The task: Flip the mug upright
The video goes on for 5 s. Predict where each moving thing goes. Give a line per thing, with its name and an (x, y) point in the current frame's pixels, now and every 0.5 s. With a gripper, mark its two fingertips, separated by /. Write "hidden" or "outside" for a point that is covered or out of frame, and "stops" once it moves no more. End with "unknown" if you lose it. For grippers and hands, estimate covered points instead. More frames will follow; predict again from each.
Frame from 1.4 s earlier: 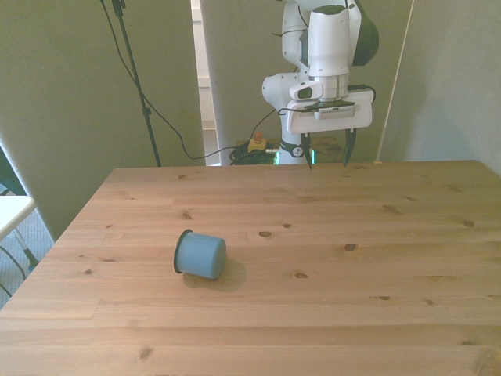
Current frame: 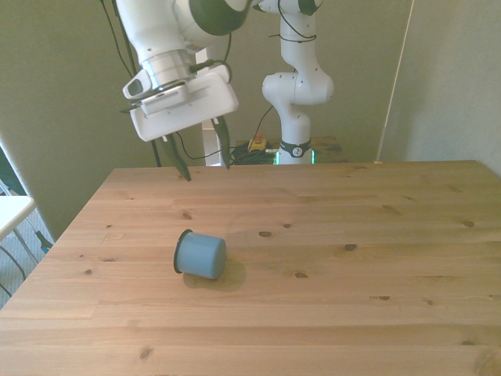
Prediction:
blue enamel mug: (200, 255) (200, 255) (200, 255) (200, 255) (202, 255) (203, 256) (204, 256) (204, 256) (209, 255) (209, 256) (209, 240)
gripper: (186, 176)/(222, 166) (147, 206)/(179, 194) (152, 233)/(182, 216) (174, 248)/(200, 228) (192, 248)/(215, 224) (200, 248)/(222, 223) (206, 254)/(228, 229) (209, 253)/(228, 231) (214, 250)/(225, 238) (222, 243)/(222, 242) (227, 229)/(227, 229)

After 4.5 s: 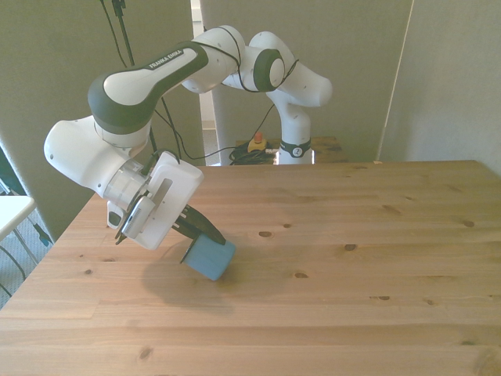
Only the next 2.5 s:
blue enamel mug: (209, 256) (209, 240) stops
gripper: (222, 243)/(222, 242) (227, 229)/(227, 229) (226, 229)/(226, 229) (238, 231)/(238, 231) (229, 234)/(229, 234) (225, 235)/(227, 235)

